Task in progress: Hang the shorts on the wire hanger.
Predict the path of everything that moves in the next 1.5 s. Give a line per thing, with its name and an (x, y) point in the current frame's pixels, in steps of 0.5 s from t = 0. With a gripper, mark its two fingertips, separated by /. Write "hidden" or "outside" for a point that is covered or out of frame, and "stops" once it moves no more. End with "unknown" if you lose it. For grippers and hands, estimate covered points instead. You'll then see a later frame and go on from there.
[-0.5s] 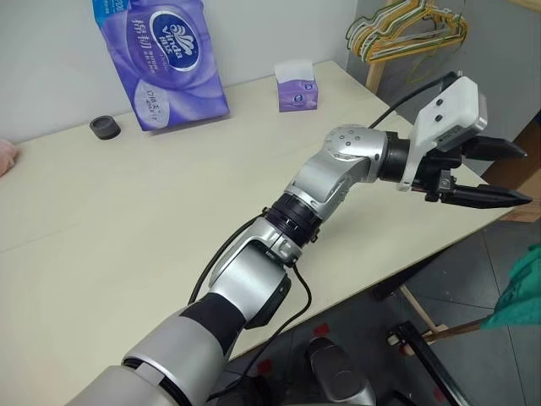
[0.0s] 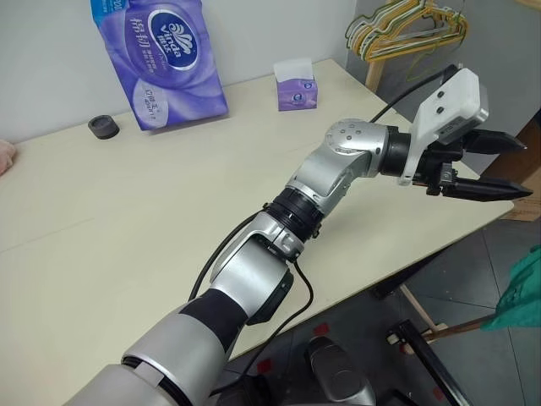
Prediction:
left gripper: (527, 148)/(533, 192) (529, 142)/(535, 188) (517, 142)/(526, 186) (466, 145)/(481, 179)

